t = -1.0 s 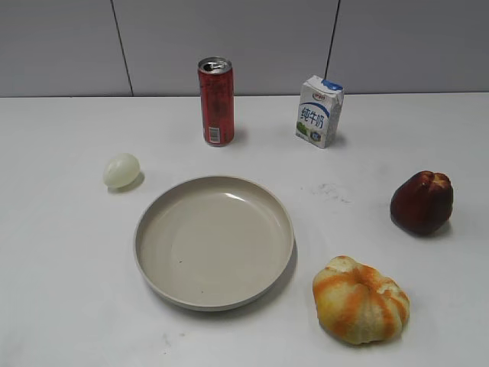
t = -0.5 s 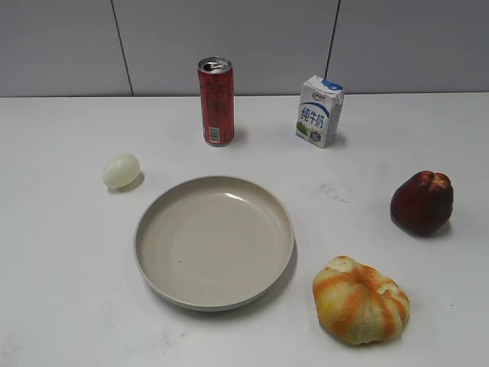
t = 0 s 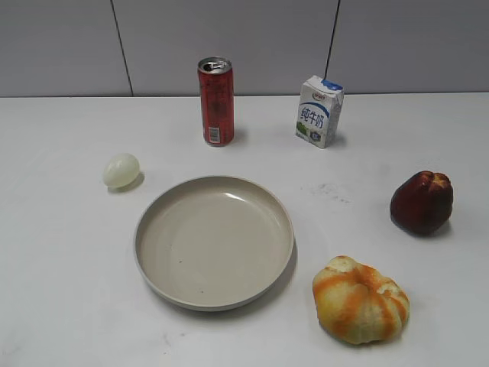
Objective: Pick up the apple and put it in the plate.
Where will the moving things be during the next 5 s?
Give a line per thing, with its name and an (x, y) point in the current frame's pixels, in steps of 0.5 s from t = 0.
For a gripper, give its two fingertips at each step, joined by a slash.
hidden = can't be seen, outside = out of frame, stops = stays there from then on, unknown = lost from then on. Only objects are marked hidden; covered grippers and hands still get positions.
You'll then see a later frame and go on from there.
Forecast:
dark red apple: (422, 203) (422, 203) (422, 203) (418, 199) (410, 190) (393, 186) (337, 198) (280, 210) (233, 220) stops
robot's right gripper: outside outside (467, 141)/outside (418, 171)/(463, 173) (415, 194)/(457, 194) (379, 165)/(419, 165) (219, 194)/(256, 178) (213, 218)/(253, 198) (289, 129)/(330, 121) (452, 114)/outside outside

